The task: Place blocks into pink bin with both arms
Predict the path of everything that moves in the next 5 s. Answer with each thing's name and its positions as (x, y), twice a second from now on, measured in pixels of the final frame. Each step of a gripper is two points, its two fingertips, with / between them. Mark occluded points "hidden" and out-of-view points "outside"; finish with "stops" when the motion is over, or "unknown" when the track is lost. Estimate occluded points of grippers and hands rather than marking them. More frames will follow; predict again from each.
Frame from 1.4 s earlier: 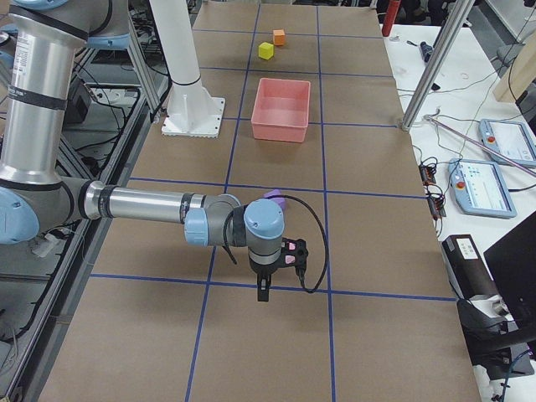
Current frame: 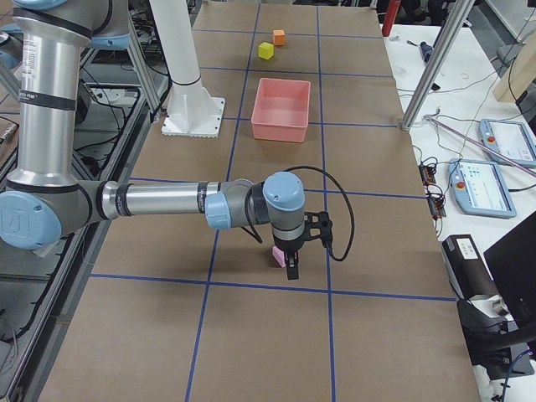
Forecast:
orange block: (279, 38) (279, 38) (279, 38) (279, 38) (279, 38) (279, 38) (279, 38) (279, 38) (287, 37) (303, 34) (292, 61)
robot's left gripper: outside outside outside/(302, 4) (289, 17)/(288, 23) (282, 26)/(282, 33) (280, 29)/(279, 37) (278, 32)/(277, 40) (277, 37)/(276, 42) (283, 35)/(281, 40) (301, 34)/(300, 39) (296, 53)/(295, 58)
robot's right gripper: (291, 246)/(294, 275) (300, 239)/(306, 267) (300, 237)/(307, 265) (299, 238)/(305, 266) (297, 239)/(303, 267) (297, 239)/(303, 268) (297, 239)/(304, 268) (297, 240)/(304, 268) (297, 239)/(303, 267) (299, 236)/(305, 264) (301, 224)/(305, 252)

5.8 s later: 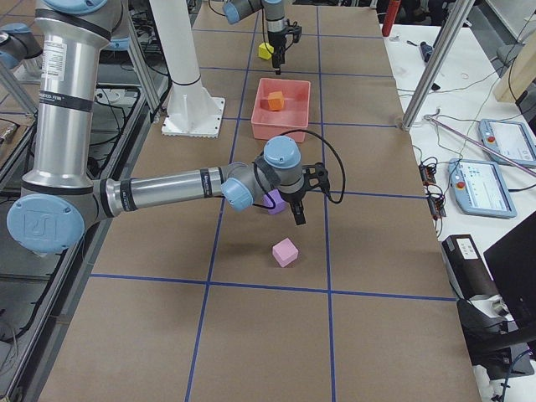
purple block: (274, 202) (274, 202) (274, 202) (274, 202) (275, 199) (279, 189) (284, 154) (290, 106) (291, 110) (292, 116) (292, 120)
robot's left gripper: (283, 65)/(279, 75) (305, 35)/(297, 46) (309, 28)/(301, 39) (309, 28)/(301, 39) (308, 28)/(301, 39) (310, 26)/(302, 36) (314, 8)/(305, 18) (306, 12)/(298, 20) (301, 14)/(293, 21) (295, 20)/(287, 27) (284, 33)/(277, 40)
robot's right gripper: (295, 196)/(301, 220) (283, 192)/(293, 213) (275, 186)/(283, 205) (269, 189)/(277, 207) (269, 195)/(277, 212) (275, 190)/(280, 201) (287, 151)/(290, 163) (291, 104)/(290, 115) (288, 92)/(285, 103) (289, 87)/(285, 102) (300, 93)/(298, 108)

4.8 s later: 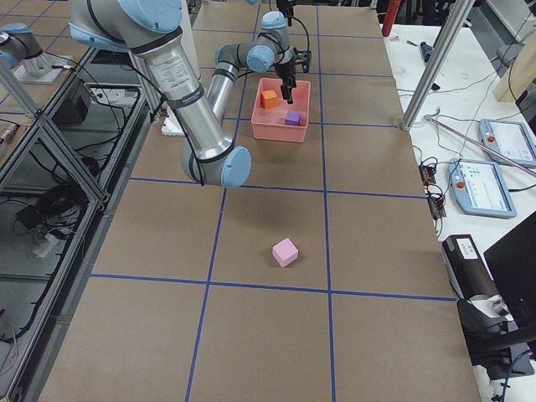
yellow block: hidden hidden hidden (265, 51) (265, 51) (264, 52) (266, 53) (275, 53) (288, 64) (289, 79) (288, 95)
robot's left gripper: (289, 28)/(281, 34) (280, 35)/(272, 42) (273, 39)/(266, 45) (269, 44)/(262, 51) (266, 47)/(259, 54) (265, 52)/(259, 58) (264, 50)/(259, 54) (276, 52)/(272, 57) (287, 64)/(284, 70) (300, 50)/(294, 59) (302, 37)/(294, 46)
robot's right gripper: (294, 89)/(291, 104) (305, 97)/(304, 113) (311, 106)/(312, 123) (313, 119)/(316, 136) (314, 124)/(318, 141) (314, 133)/(320, 150) (316, 152)/(324, 172) (313, 187)/(324, 209) (302, 209)/(314, 232) (297, 220)/(310, 243) (288, 226)/(301, 249)

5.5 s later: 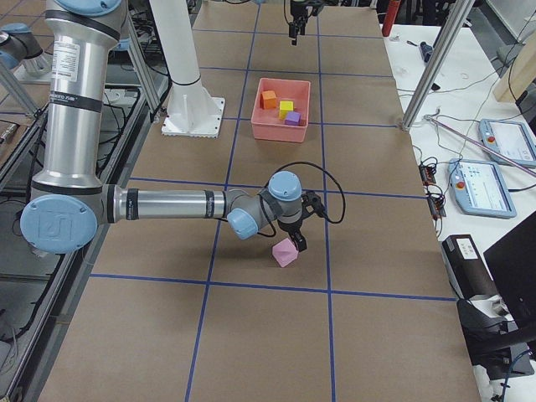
pink block: (285, 252) (285, 253) (289, 245) (295, 235) (305, 194) (306, 145) (294, 108) (287, 109) (280, 119) stops
robot's left gripper: (302, 37)/(294, 46) (302, 37)/(294, 46) (302, 37)/(294, 46) (302, 37)/(294, 46) (306, 32)/(298, 41) (313, 18)/(304, 28) (317, 13)/(308, 20) (318, 12)/(309, 19) (318, 11)/(309, 19) (315, 5)/(308, 13) outside
robot's right gripper: (287, 227)/(299, 248) (283, 240)/(295, 261) (279, 245)/(291, 265) (287, 238)/(294, 251) (308, 193)/(311, 208) (313, 134)/(312, 146) (298, 101)/(295, 111) (278, 98)/(275, 108) (275, 96)/(270, 110) (297, 99)/(296, 114) (324, 134)/(330, 151)

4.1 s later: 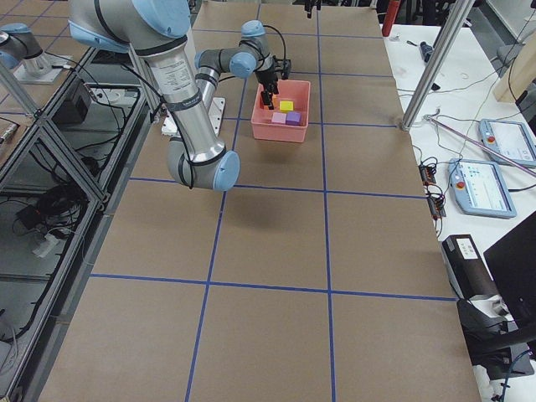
robot's left gripper: (318, 11)/(309, 19) (316, 3)/(309, 11) outside outside outside outside stops
robot's right gripper: (277, 96)/(272, 110) (301, 102)/(300, 117) (327, 142)/(334, 160) (329, 197)/(341, 221) (301, 238)/(308, 266) (295, 244)/(301, 272) (293, 246)/(299, 274) (288, 252)/(292, 281) (284, 257)/(287, 287) (284, 260)/(286, 290) (281, 266)/(283, 297)

